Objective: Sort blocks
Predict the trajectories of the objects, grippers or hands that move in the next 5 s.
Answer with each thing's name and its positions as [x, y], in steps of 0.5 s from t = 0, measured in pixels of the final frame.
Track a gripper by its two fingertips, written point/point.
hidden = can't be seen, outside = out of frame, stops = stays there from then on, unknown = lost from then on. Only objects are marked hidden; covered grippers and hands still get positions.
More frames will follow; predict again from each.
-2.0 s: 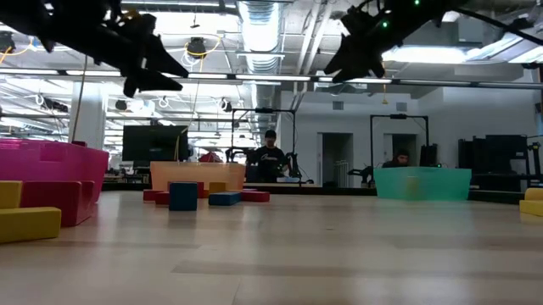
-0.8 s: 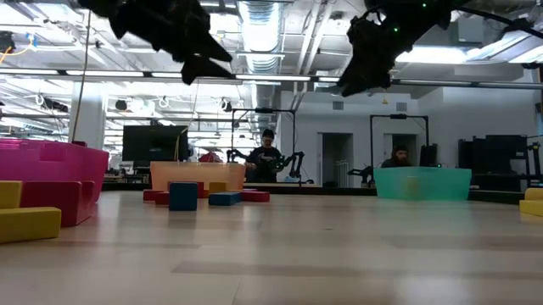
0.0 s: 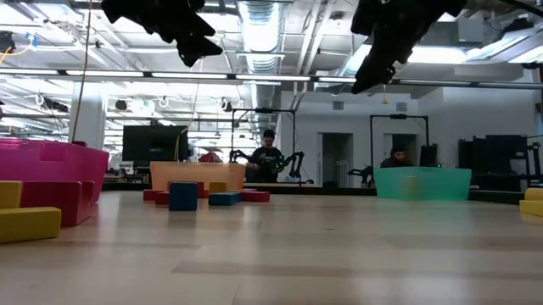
flat yellow block: [536, 208] [536, 208] [536, 208] [536, 208] [536, 208] [536, 208] [531, 208] [516, 208] [504, 208] stops
robot's left gripper: [221, 51]/[214, 35] [217, 43]/[204, 27] [205, 36]/[186, 16] [183, 57]/[152, 40] [196, 53]/[166, 42] [190, 62]/[157, 59] [193, 67]/[162, 64] [196, 71]/[166, 68] [180, 102]/[151, 101] [197, 172]/[177, 181] [204, 162]/[178, 168]
robot's right gripper: [355, 79]/[351, 92] [349, 70]/[345, 84] [426, 80]/[422, 102] [507, 127]/[522, 133] [539, 171]/outside outside [529, 220]/outside [516, 222]/[522, 221] [450, 167]/[453, 168] [421, 159]/[423, 161] [412, 154]/[418, 158]

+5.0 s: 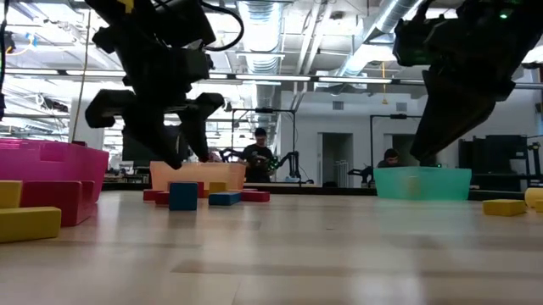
small yellow cube: [217, 189] [217, 189] [217, 189] [222, 189] [223, 189] [224, 189] [222, 189] [221, 189] [225, 182] [249, 126] [273, 58]
robot's left gripper: [204, 162]/[178, 168] [229, 142]/[217, 150] [225, 180]/[212, 189] [231, 172]/[217, 182] [231, 175]/[215, 185] [232, 176]/[210, 186] [233, 178]/[211, 188] [228, 190]/[209, 198] [227, 187]/[214, 191] [252, 148]/[241, 150] [283, 13]/[272, 0]
robot's right gripper: [412, 154]/[418, 158] [393, 149]/[401, 155] [382, 142]/[389, 149] [380, 142]/[386, 148] [377, 140]/[382, 146] [376, 137]/[381, 143] [368, 131]/[374, 138] [362, 126]/[369, 134] [361, 126]/[368, 133] [332, 96]/[337, 99] [317, 38]/[325, 21]

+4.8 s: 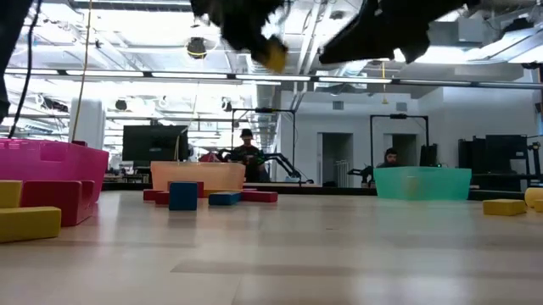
small yellow cube: [273, 58] hidden hidden hidden hidden hidden hidden [282, 4] [288, 13] [317, 62] [357, 125]
robot's left gripper: [278, 65]/[267, 58] outside outside outside outside outside outside [288, 4]/outside [290, 13]/outside [238, 28]/[221, 5] [186, 66]/[158, 42]
robot's right gripper: [319, 62]/[325, 51] [310, 16]/outside outside outside outside outside outside [274, 10]/outside [279, 12]/outside [308, 82]/[313, 72] [360, 141]/[366, 136]

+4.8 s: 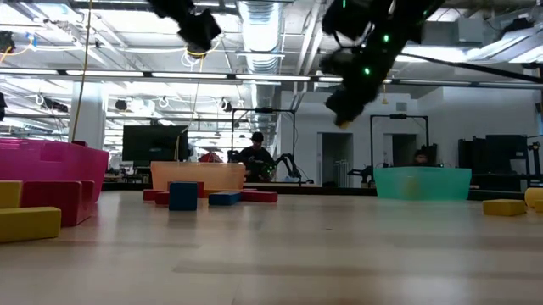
small yellow cube: [344, 119] [378, 133] [411, 147] [432, 156] [440, 192] stops
robot's left gripper: [206, 48]/[184, 25] [156, 84]/[119, 59] [125, 116]/[77, 93] [117, 119]/[66, 95] [112, 123]/[61, 100] [111, 126]/[59, 105] [113, 125]/[61, 105] [127, 112]/[73, 95] [133, 106]/[79, 90] stops
robot's right gripper: [337, 127]/[343, 120] [383, 152]/[391, 148] [418, 161]/[428, 157] [423, 163]/[435, 159] [421, 164]/[437, 159] [412, 163]/[426, 157] [439, 157]/[448, 153] outside outside outside outside

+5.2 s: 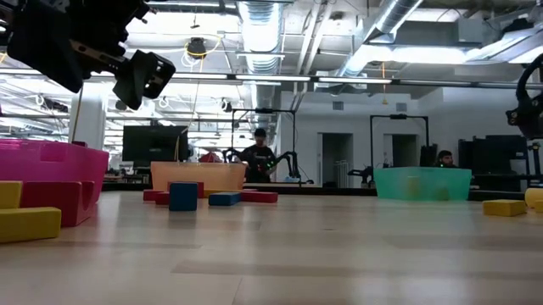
long blue block: hidden [504, 185] [338, 99] [264, 33] [254, 34] [262, 43] [271, 52] [274, 58] [258, 66] [215, 84] [199, 125]
robot's left gripper: [133, 106]/[78, 90] [162, 92]/[118, 83] [205, 13]/[170, 11] outside [249, 6]/[221, 11] [258, 5]/[234, 14] [288, 27]/[261, 38] [282, 44]/[268, 50] [266, 51]/[259, 54] [219, 75]/[215, 77] [192, 123]/[191, 124]
robot's right gripper: outside outside [304, 78]/[313, 96] [249, 12]/[252, 36] [250, 9]/[253, 34] [259, 23]/[261, 46] [260, 27]/[261, 50] [266, 35]/[266, 57] [268, 34]/[269, 59] [323, 43]/[323, 73] [348, 49]/[345, 78]

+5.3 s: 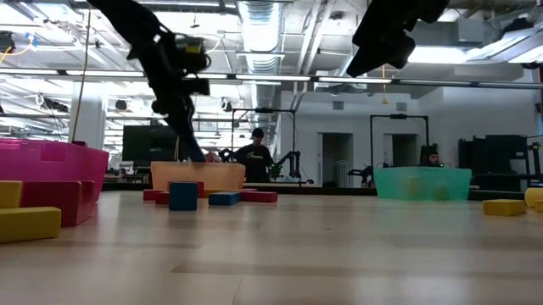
long blue block: [194, 153] [199, 154] [203, 166] [204, 183] stops
long red block: [259, 197] [259, 197] [259, 197] [259, 197] [259, 197] [259, 197] [259, 197] [255, 190] [239, 131] [221, 67] [212, 43]
robot's left gripper: [194, 144]/[193, 144] [200, 155]/[199, 155] [204, 153]/[203, 153] [199, 153]/[199, 153] [206, 105]/[201, 100] [167, 101]/[149, 91] [130, 133]/[103, 124] [139, 136]/[113, 131] [162, 47]/[144, 42] [166, 24]/[148, 30] [192, 13]/[179, 28]
robot's right gripper: [354, 41]/[349, 72] [352, 39]/[348, 69] [348, 36]/[345, 67] [347, 35]/[344, 66] [304, 121]/[310, 129] [269, 186]/[280, 186] [262, 198]/[273, 197] [256, 207]/[263, 206] [251, 142]/[256, 145] [223, 53]/[225, 66] [218, 29]/[219, 45]

